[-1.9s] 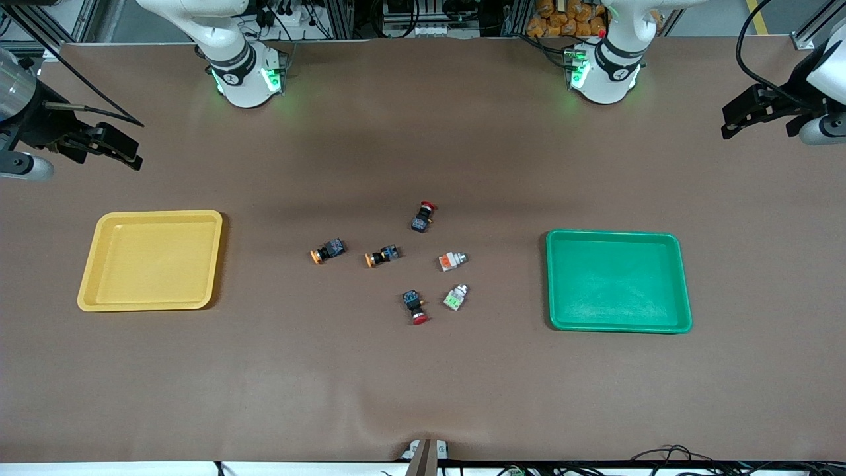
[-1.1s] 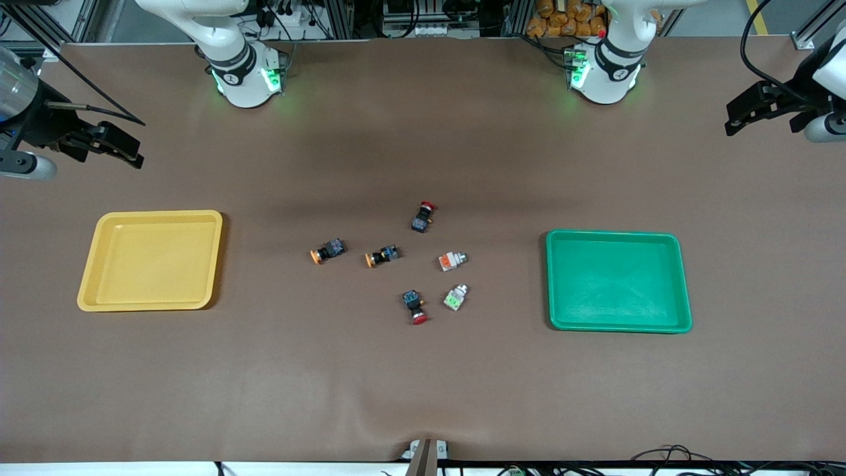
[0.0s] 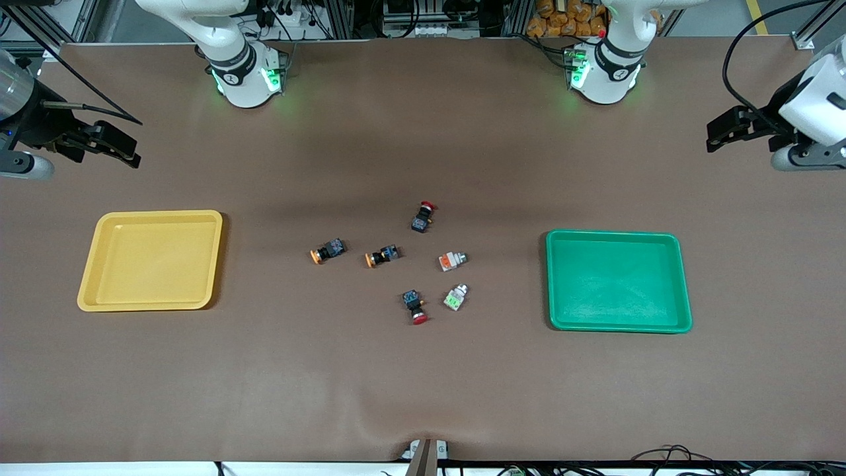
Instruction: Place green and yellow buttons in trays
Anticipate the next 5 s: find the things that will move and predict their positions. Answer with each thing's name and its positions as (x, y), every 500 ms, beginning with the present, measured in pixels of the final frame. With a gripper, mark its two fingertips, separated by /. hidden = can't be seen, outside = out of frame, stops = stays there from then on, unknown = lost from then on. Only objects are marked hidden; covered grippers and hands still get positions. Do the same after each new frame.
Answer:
robot's left gripper: (710, 149)/(767, 147) (690, 163)/(746, 162) (658, 178)/(712, 177) (618, 195)/(668, 191) (592, 218)/(639, 210) (576, 231)/(622, 221) (573, 237)/(618, 227) (525, 265)/(565, 248) (470, 288)/(500, 265) (446, 299)/(472, 276) (445, 307)/(468, 284)
robot's right gripper: (85, 158)/(136, 163) (85, 157)/(137, 161) (84, 156)/(136, 161) (83, 157)/(135, 161) (83, 158)/(134, 162) (93, 160)/(144, 164) (96, 164)/(146, 168) (105, 173)/(154, 177) (118, 175)/(165, 180) (162, 201)/(203, 212) (197, 209)/(234, 226)

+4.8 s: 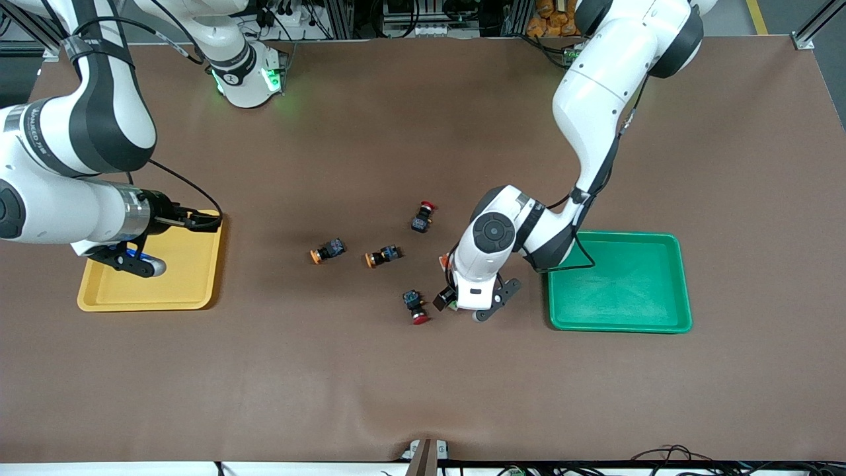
black button with yellow cap: (328, 250) (328, 250) (328, 250) (328, 250) (328, 250) (328, 250) (306, 245) (247, 245) (182, 248) (148, 259) (147, 265)
white and green button: (456, 297) hidden hidden hidden hidden hidden hidden hidden hidden (636, 271) (634, 273)
robot's left gripper: (444, 305)/(469, 282) (444, 310)/(466, 286) (443, 306)/(460, 288) (470, 313)/(487, 295) (524, 296)/(549, 285) (567, 280)/(594, 273) (607, 278)/(633, 270) (621, 278)/(646, 270) (632, 283)/(661, 274) (628, 287)/(665, 275) (585, 287)/(619, 272)
robot's right gripper: (181, 208)/(220, 220) (246, 223)/(276, 248) (295, 225)/(317, 257) (307, 233)/(325, 264) (318, 234)/(336, 263) (322, 240)/(334, 258) (309, 239)/(320, 251) (240, 241)/(254, 250) (173, 247)/(190, 251) (139, 263)/(155, 263) (135, 268)/(151, 267)

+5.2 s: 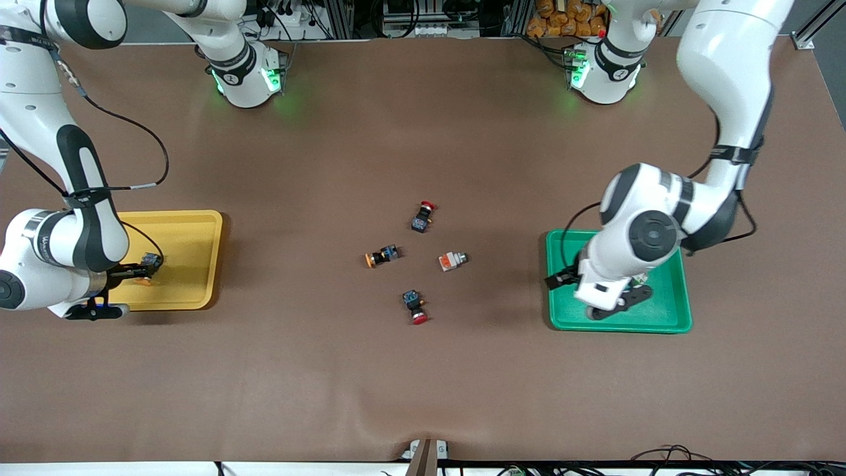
black button with yellow cap: (382, 257) (382, 257) (382, 257) (382, 257) (382, 257) (382, 257) (382, 257) (380, 256) (343, 244) (257, 246) (186, 249)
robot's left gripper: (556, 284)/(591, 268) (520, 283)/(554, 267) (488, 280)/(523, 266) (464, 281)/(497, 266) (445, 273)/(476, 258) (436, 270)/(467, 256) (438, 270)/(470, 259) (436, 267)/(467, 256) (443, 273)/(465, 266) (488, 294)/(512, 286) (547, 293)/(574, 287)
robot's right gripper: (135, 268)/(153, 267) (128, 264)/(162, 264) (150, 252)/(182, 256) (187, 239)/(218, 251) (237, 229)/(266, 250) (303, 229)/(324, 260) (362, 236)/(372, 269) (382, 244)/(388, 264) (342, 234)/(350, 243) (256, 237)/(267, 242) (179, 248)/(191, 249)

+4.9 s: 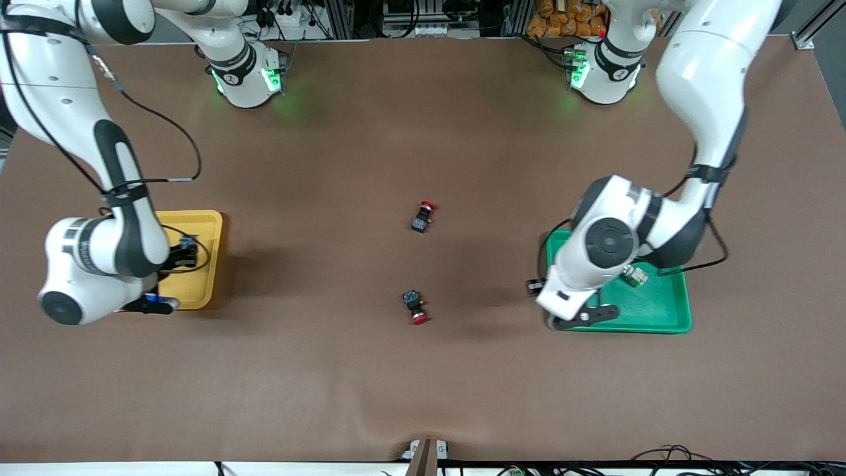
robot's left gripper: (540, 294)/(566, 288) (593, 287)/(619, 282) (598, 296)/(622, 290) (601, 304)/(637, 294) (635, 295)/(677, 286) (661, 283)/(705, 274) (697, 252)/(748, 239) (699, 221)/(751, 209) (710, 202)/(765, 190) (739, 183)/(799, 173) (721, 163)/(776, 155)
robot's right gripper: (184, 247)/(196, 247) (169, 253)/(190, 253) (162, 256)/(195, 256) (158, 252)/(191, 251) (141, 234)/(177, 239) (112, 192)/(153, 204) (99, 159)/(143, 170) (65, 149)/(116, 161) (64, 155)/(115, 165) (85, 133)/(134, 142) (91, 135)/(140, 143)

